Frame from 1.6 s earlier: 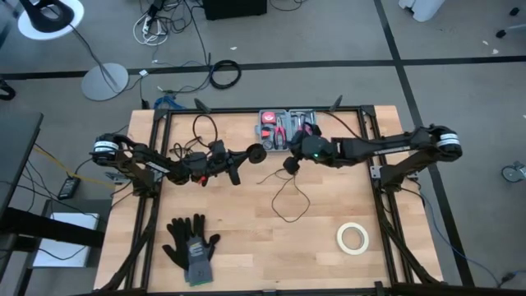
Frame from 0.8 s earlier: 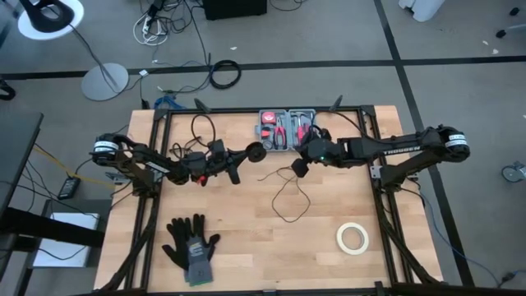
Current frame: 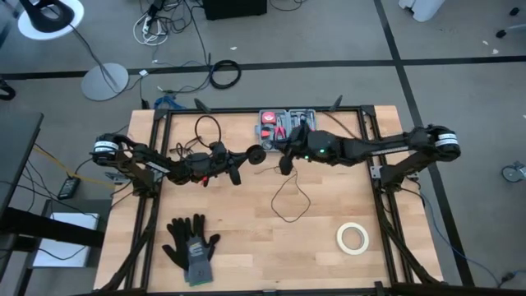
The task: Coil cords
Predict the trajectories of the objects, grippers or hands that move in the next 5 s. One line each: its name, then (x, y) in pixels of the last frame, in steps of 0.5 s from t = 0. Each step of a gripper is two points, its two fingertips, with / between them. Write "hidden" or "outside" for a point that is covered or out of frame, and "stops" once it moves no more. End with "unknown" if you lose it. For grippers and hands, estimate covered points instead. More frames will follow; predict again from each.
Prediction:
black cord spool: (256, 155) (255, 153) (255, 151) (248, 149) (240, 146) (238, 146) (238, 147) stops
robot's left gripper: (250, 154)/(250, 154) (249, 152)/(249, 152) (249, 150)/(249, 150) (240, 148)/(240, 148) (233, 146)/(233, 146) (233, 147)/(233, 147) (233, 147)/(233, 147) (234, 152)/(234, 152) stops
robot's right gripper: (271, 142)/(271, 142) (247, 158)/(247, 158) (258, 171)/(258, 170) (287, 178)/(287, 177) (328, 162)/(329, 162) (293, 153)/(294, 152) (272, 163)/(273, 161) (267, 166)/(268, 164) (269, 167)/(270, 165) (269, 167)/(269, 165) (269, 167)/(270, 160)

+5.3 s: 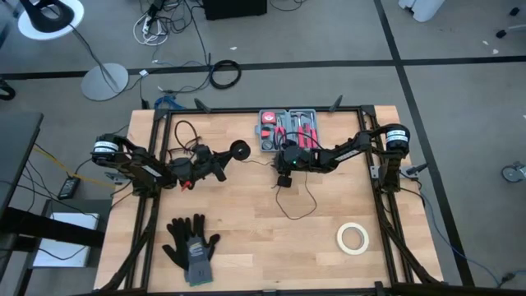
black cord spool: (240, 150) (240, 151) (241, 156) (245, 157) (247, 154) (249, 156) (251, 159) (252, 156) (251, 153) (248, 151) (243, 149)
robot's left gripper: (235, 151)/(235, 151) (235, 152)/(235, 152) (236, 157)/(236, 157) (245, 159)/(245, 159) (243, 154)/(243, 154) (245, 160)/(245, 160) (245, 159)/(245, 159) (247, 156)/(247, 156) (247, 154)/(247, 154) (236, 150)/(236, 150) (230, 147)/(230, 147)
robot's right gripper: (272, 165)/(272, 160) (274, 164)/(274, 163) (282, 159)/(282, 159) (276, 146)/(276, 146) (285, 160)/(285, 160) (279, 151)/(279, 151) (262, 150)/(262, 150) (245, 162)/(245, 162) (257, 173)/(257, 173) (280, 187)/(281, 186) (338, 172)/(338, 172)

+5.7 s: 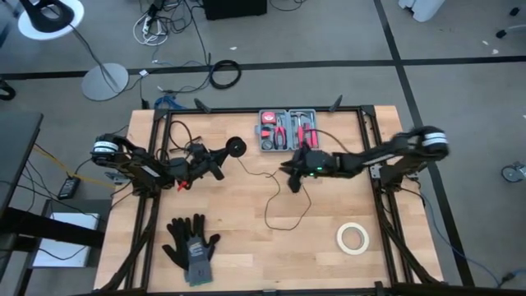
black cord spool: (236, 147) (236, 148) (237, 149) (237, 148) (239, 148) (240, 149) (246, 156) (251, 155) (251, 150) (250, 151) (247, 150)
robot's left gripper: (231, 148)/(231, 148) (231, 149)/(231, 149) (232, 149)/(232, 149) (232, 149)/(232, 149) (233, 148)/(233, 148) (235, 149)/(235, 149) (241, 156)/(241, 156) (245, 154)/(245, 154) (246, 152)/(246, 152) (247, 151)/(247, 151) (234, 151)/(234, 151)
robot's right gripper: (280, 168)/(281, 165) (266, 171)/(269, 164) (259, 172)/(261, 166) (250, 175)/(251, 168) (248, 173)/(249, 168) (255, 167)/(255, 166) (261, 146)/(261, 146) (252, 157)/(252, 157) (242, 168)/(243, 166) (255, 170)/(255, 168) (270, 182)/(270, 182)

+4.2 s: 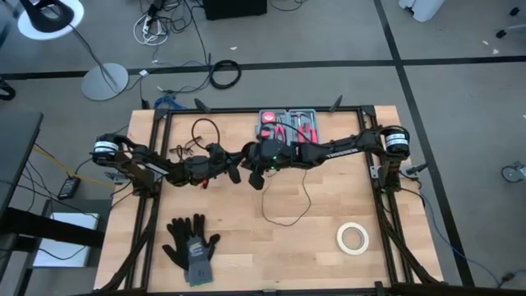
black cord spool: (251, 151) (249, 150) (245, 150) (241, 150) (238, 150) (243, 153) (249, 157) (256, 159) (263, 154) (263, 150) (258, 150)
robot's left gripper: (246, 153)/(246, 153) (244, 151)/(244, 151) (232, 151)/(232, 151) (233, 151)/(233, 151) (233, 151)/(233, 151) (234, 154)/(234, 154) (241, 157)/(241, 157) (250, 158)/(250, 158) (257, 155)/(257, 155) (260, 151)/(260, 151) (251, 151)/(251, 151)
robot's right gripper: (241, 166)/(242, 164) (262, 179)/(262, 178) (269, 176)/(269, 176) (252, 182)/(254, 177) (252, 176)/(254, 174) (256, 175)/(256, 175) (267, 157)/(267, 157) (257, 158)/(257, 158) (255, 166)/(256, 164) (269, 172)/(270, 170) (279, 180)/(280, 179)

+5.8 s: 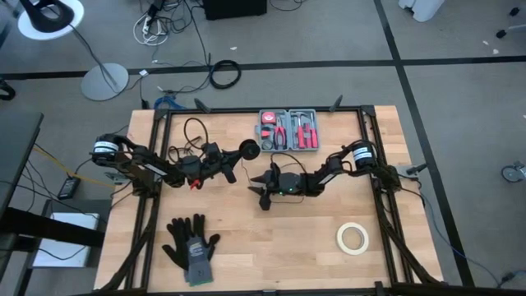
black cord spool: (249, 150) (250, 152) (252, 158) (252, 163) (251, 162) (251, 161) stops
thin black cord: (277, 183) (283, 179) (292, 175) (293, 172) (292, 172) (292, 172) (292, 172) (292, 172) (291, 172) (290, 173) (286, 172)
robot's left gripper: (244, 151)/(244, 151) (244, 151)/(244, 151) (247, 159)/(247, 159) (246, 162)/(246, 162) (246, 162)/(246, 162) (245, 161)/(245, 161) stops
robot's right gripper: (248, 187)/(251, 180) (265, 181)/(266, 181) (285, 161)/(285, 161) (276, 154)/(276, 154) (274, 155)/(274, 155) (274, 155)/(274, 155) (272, 156)/(272, 155) (272, 156)/(272, 155) (272, 156)/(272, 155) (270, 155)/(270, 154) (268, 153)/(268, 152)

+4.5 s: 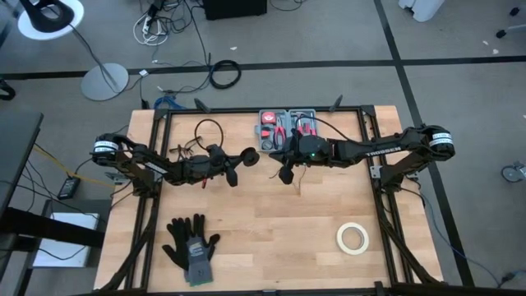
robot's right gripper: (270, 155)/(270, 154) (268, 153)/(268, 152) (268, 153)/(268, 152) (268, 153)/(268, 152) (268, 153)/(268, 152) (268, 153)/(268, 152) (268, 153)/(268, 152) (266, 152)/(267, 151) (267, 152)/(267, 151) (281, 166)/(282, 166) (282, 167)/(283, 166)

